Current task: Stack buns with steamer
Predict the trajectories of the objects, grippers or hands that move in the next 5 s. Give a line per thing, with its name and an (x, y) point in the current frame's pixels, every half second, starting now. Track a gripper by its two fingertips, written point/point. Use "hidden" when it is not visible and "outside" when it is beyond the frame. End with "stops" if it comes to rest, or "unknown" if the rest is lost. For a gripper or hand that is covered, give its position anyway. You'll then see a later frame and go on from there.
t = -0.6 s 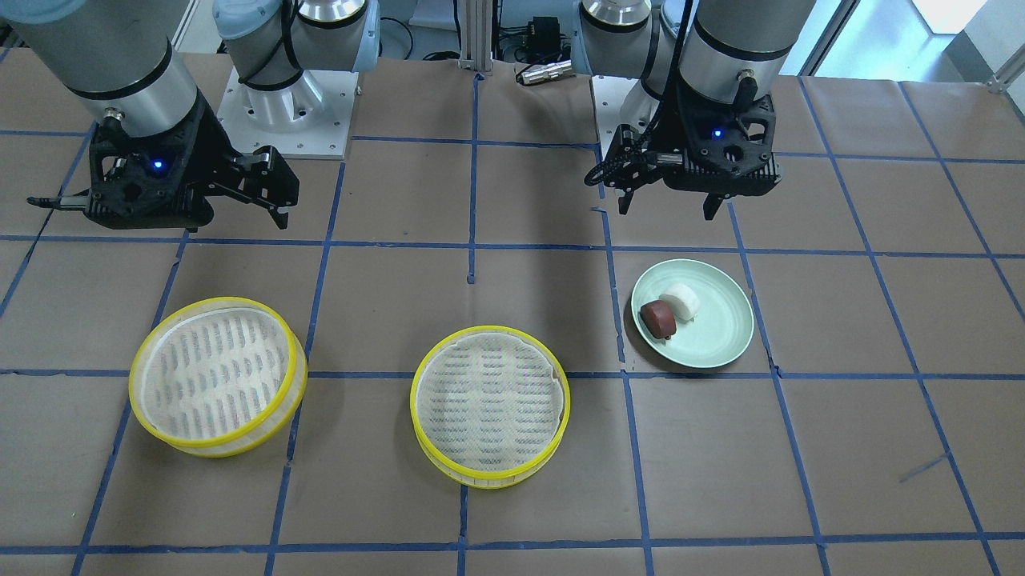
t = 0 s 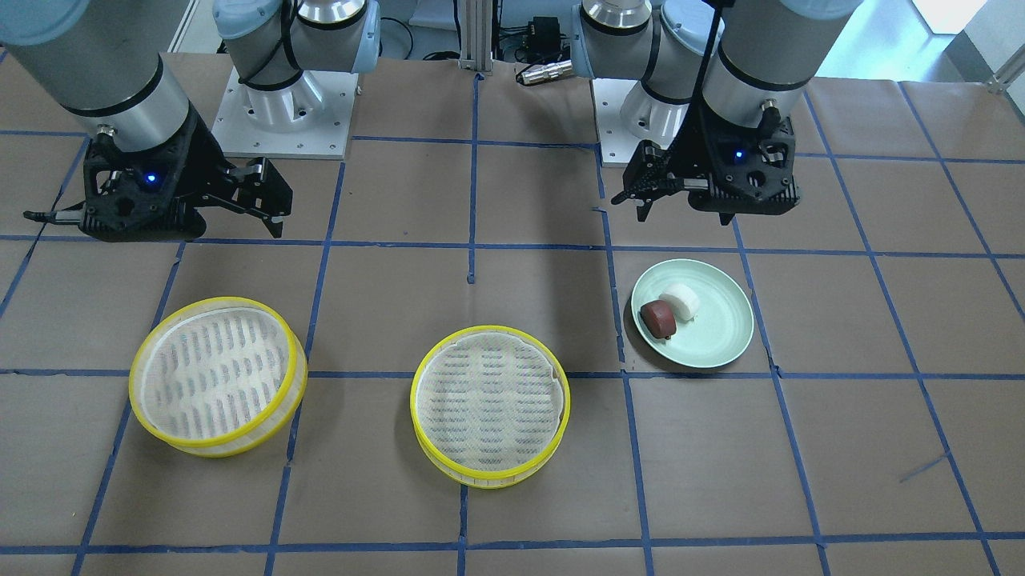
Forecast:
yellow-rimmed steamer tray: (218, 376) (218, 376) (218, 376) (218, 376) (220, 377) (221, 377) (218, 378) (226, 381) (299, 390) (372, 398) (432, 401)
white bun: (682, 299) hidden hidden hidden hidden hidden hidden (531, 374) (528, 400) (525, 427) (524, 442)
robot's left gripper: (718, 221)/(644, 218) (722, 279)/(660, 271) (721, 297)/(670, 283) (723, 313)/(680, 289) (711, 308)/(701, 303) (716, 311)/(712, 309) (628, 330)/(625, 329) (545, 368)/(538, 367) (565, 369)/(525, 367) (659, 334)/(607, 327) (686, 301)/(645, 294)
robot's right gripper: (276, 233)/(196, 237) (223, 305)/(145, 312) (174, 355)/(102, 361) (179, 368)/(113, 372) (178, 370)/(127, 372) (151, 376)/(141, 377) (141, 376)/(136, 376) (125, 377)/(119, 377) (159, 375)/(153, 374) (269, 377)/(264, 376) (374, 366)/(369, 364)

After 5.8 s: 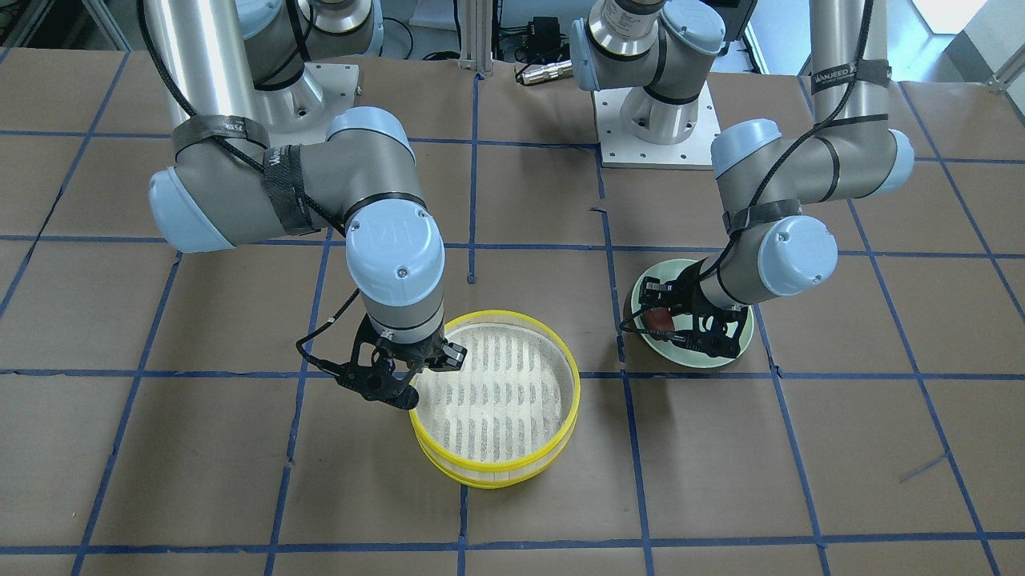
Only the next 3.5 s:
brown bun: (658, 318) (658, 318) (644, 321) (599, 330) (554, 339) (513, 346) (483, 348) (453, 350)
robot's left gripper: (671, 309)/(645, 303) (668, 311)/(647, 306) (667, 313)/(664, 312) (680, 309)/(677, 309) (605, 317)/(602, 317) (521, 336)/(516, 337) (574, 324)/(528, 326) (694, 219)/(629, 216)
robot's right gripper: (419, 364)/(414, 362) (415, 354)/(410, 352) (414, 350)/(409, 348) (413, 349)/(408, 347) (413, 354)/(382, 345) (332, 309)/(256, 298) (286, 236)/(202, 233) (268, 217)/(184, 216)

